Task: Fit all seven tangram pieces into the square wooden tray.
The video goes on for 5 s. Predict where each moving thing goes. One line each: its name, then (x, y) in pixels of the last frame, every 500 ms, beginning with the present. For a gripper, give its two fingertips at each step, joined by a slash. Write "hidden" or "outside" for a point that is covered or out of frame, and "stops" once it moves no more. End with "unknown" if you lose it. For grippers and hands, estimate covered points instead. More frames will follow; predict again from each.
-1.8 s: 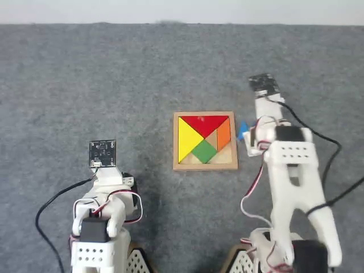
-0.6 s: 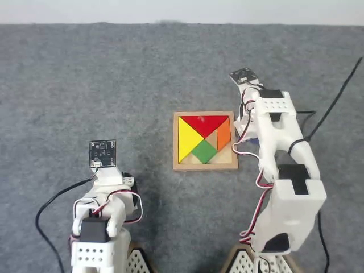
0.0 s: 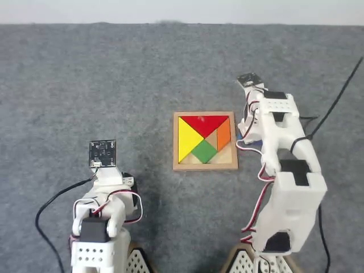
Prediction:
purple triangle piece: (263, 143) (265, 142) (264, 158) hidden hidden (257, 161) (257, 159) (255, 156) stops
right gripper: (254, 138)/(266, 134) (260, 133)/(272, 130) (257, 148)/(267, 141) (255, 161)/(262, 151) (253, 158)/(262, 158) (253, 152)/(263, 161) (259, 151)/(269, 159) (268, 148)/(279, 154) (262, 142)/(273, 144) (253, 142)/(264, 149) (253, 145)/(264, 153)

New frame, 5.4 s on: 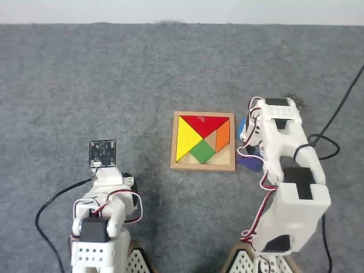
purple triangle piece: (252, 160) (251, 161) (252, 158) (256, 155) (255, 154) (255, 153) (256, 149) (235, 150) (219, 153) (215, 156) (216, 156)
right gripper: (250, 150)/(261, 158) (247, 152)/(260, 160) (248, 150)/(263, 158) (250, 147)/(266, 154) (248, 149)/(264, 155) (247, 149)/(263, 154) (248, 144)/(263, 149) (228, 145)/(242, 149) (212, 149)/(226, 153) (208, 152)/(222, 157) (211, 147)/(226, 150)

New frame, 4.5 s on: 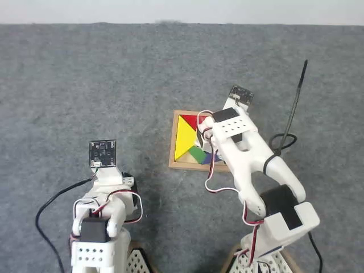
blue triangle piece: hidden hidden hidden hidden (244, 128) (244, 130) (245, 132) (246, 133) (248, 134) (248, 134) hidden
right gripper: (208, 152)/(222, 157) (211, 147)/(226, 150) (214, 142)/(229, 144) (220, 136)/(235, 136) (237, 125)/(252, 125) (240, 125)/(256, 125) (239, 128)/(255, 127) (240, 130)/(255, 129) (241, 132)/(255, 131) (241, 132)/(255, 131) (221, 144)/(231, 138)

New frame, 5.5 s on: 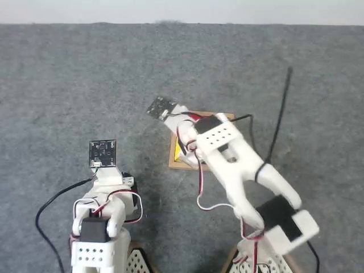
right gripper: (193, 158)/(201, 148) (191, 159)/(195, 149) (189, 161)/(190, 151) (187, 162)/(186, 151) (186, 160)/(185, 149) (186, 162)/(187, 151) (190, 159)/(192, 147) (208, 148)/(216, 139) (235, 164)/(242, 159) (243, 166)/(248, 163) (244, 168)/(249, 166)

